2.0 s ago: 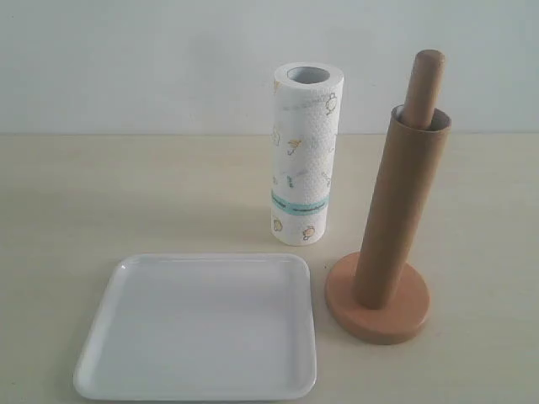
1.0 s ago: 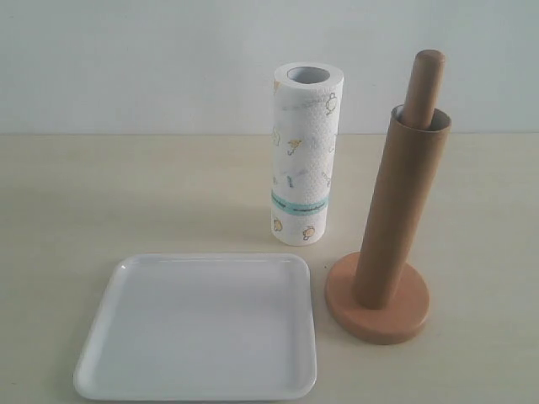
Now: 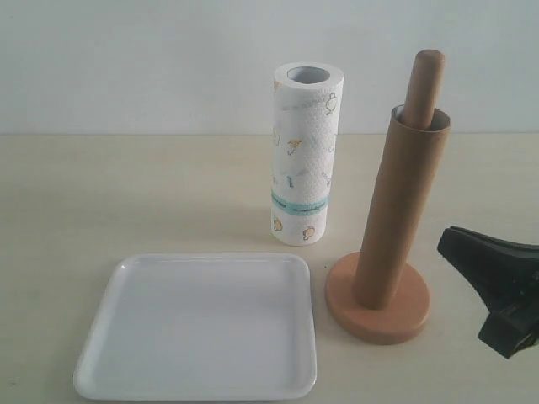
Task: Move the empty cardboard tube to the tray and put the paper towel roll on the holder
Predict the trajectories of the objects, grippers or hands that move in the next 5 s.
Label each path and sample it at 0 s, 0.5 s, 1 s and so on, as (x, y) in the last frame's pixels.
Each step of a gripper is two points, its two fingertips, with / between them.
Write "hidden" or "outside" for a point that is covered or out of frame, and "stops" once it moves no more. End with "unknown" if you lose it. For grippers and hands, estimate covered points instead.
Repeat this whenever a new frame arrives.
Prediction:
brown cardboard tube: (400, 206) (400, 206) (400, 206) (400, 206) (402, 199) (414, 163) (425, 127) (451, 73) (484, 7) hidden hidden
robot's right gripper: (450, 232)/(450, 231) (439, 232)/(439, 232) (411, 227)/(470, 208) (383, 215)/(444, 192) (367, 212)/(433, 198) (372, 218)/(410, 209) (370, 207)/(407, 197) (435, 68)/(482, 57) outside outside outside

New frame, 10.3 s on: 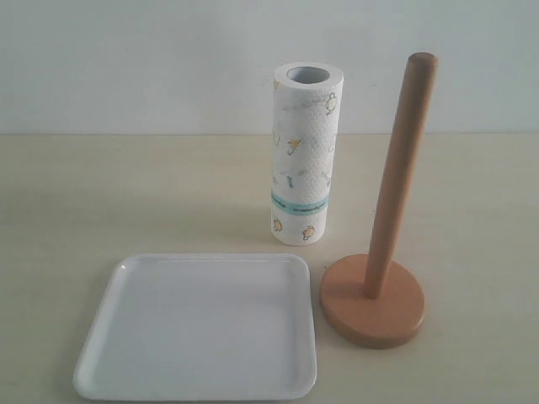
brown cardboard tube: hidden (387, 0) (236, 17) (160, 93) (188, 180) (175, 247) (183, 279) (202, 305) (201, 316) stops
robot's right gripper: outside outside outside (162, 129)/(198, 70) (203, 218)/(207, 156) (207, 261)/(200, 203) (183, 302)/(187, 247) (200, 322)/(206, 271) (200, 337)/(207, 286) (201, 337)/(208, 286) (196, 344)/(202, 286)

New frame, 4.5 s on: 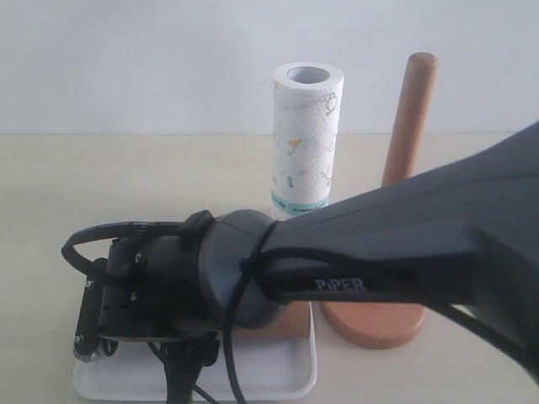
brown cardboard tube: (205, 320) (204, 319) (202, 317) (201, 316) hidden hidden (195, 270) stops
robot's right gripper: (201, 337)/(208, 286) (196, 344)/(202, 286) (191, 346)/(199, 282) (181, 330)/(190, 265) (165, 316)/(177, 246) (172, 310)/(185, 239) (126, 185)/(182, 119) outside outside outside (488, 64)/(489, 64)

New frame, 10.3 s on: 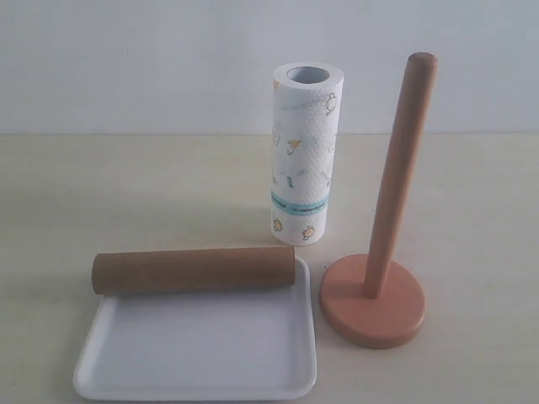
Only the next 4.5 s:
robot's left gripper: outside (167, 68)/(170, 68) (205, 123)/(219, 130) (193, 109)/(235, 134) (239, 116)/(279, 143) (254, 127)/(292, 154) (258, 128)/(294, 151) (260, 137)/(299, 167) (282, 131)/(316, 154) (283, 131)/(315, 153)

